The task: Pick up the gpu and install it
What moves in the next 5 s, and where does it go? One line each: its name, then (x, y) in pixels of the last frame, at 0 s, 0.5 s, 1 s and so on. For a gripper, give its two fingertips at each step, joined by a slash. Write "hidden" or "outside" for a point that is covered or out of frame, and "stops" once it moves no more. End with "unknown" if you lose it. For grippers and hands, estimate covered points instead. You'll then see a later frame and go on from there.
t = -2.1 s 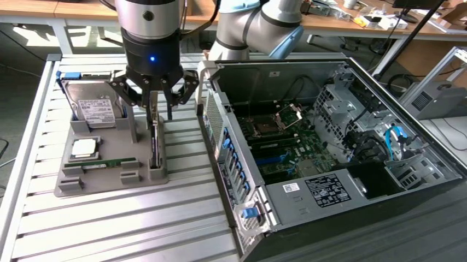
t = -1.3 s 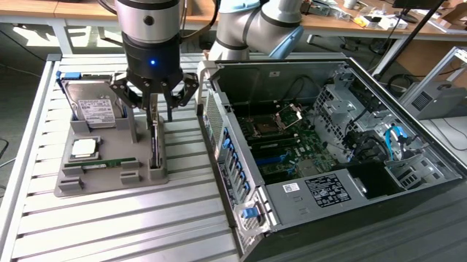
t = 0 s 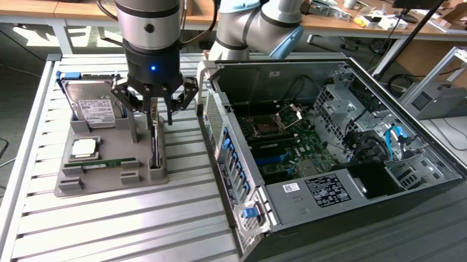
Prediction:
gripper: (168, 121)/(151, 121) (168, 122)/(151, 123) (168, 123)/(151, 124) (168, 124)/(151, 125) (168, 125)/(151, 126) (168, 126)/(151, 127) (168, 127)/(151, 128) (168, 129)/(152, 130) (168, 130)/(152, 131) stops

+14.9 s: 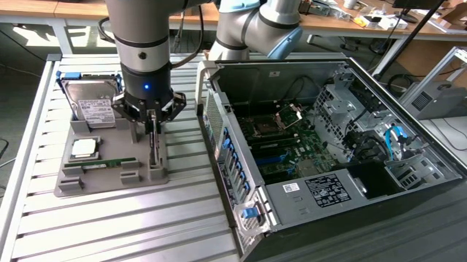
graphics card: (154, 131) (154, 130) (154, 128) (154, 127) (154, 126) (153, 124) (153, 122) (153, 120) (153, 119) (153, 117) (152, 114)
gripper: (158, 129)/(150, 130) (158, 128)/(150, 129) (158, 127)/(150, 128) (158, 126)/(150, 126) (158, 125)/(150, 125) (158, 122)/(149, 123) (158, 121)/(149, 121) (158, 119)/(149, 119) (158, 117)/(149, 117) (157, 115)/(149, 115) (157, 113)/(148, 113)

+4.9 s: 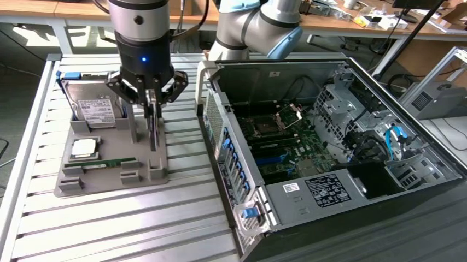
graphics card: (153, 115) (152, 112) (152, 110) (151, 106) (151, 103) (151, 100) (151, 96) (151, 93) (150, 90) (150, 88) (150, 85)
gripper: (157, 113)/(148, 114) (157, 111)/(148, 111) (157, 108)/(148, 109) (157, 104)/(147, 104) (157, 101)/(147, 101) (156, 98)/(147, 98) (156, 96)/(146, 96) (156, 93)/(146, 93) (156, 90)/(146, 90) (156, 86)/(145, 86) (155, 83)/(145, 83)

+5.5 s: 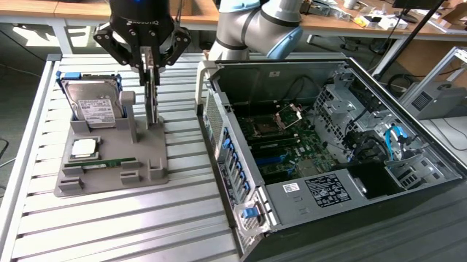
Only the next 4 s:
graphics card: (150, 82) (149, 79) (149, 76) (149, 73) (149, 69) (148, 66) (148, 63) (147, 59) (147, 56)
gripper: (155, 81)/(145, 81) (155, 78)/(145, 78) (155, 75)/(144, 75) (155, 72)/(144, 72) (154, 69)/(144, 69) (154, 65)/(143, 65) (154, 62)/(143, 62) (154, 58)/(142, 58) (154, 55)/(142, 55)

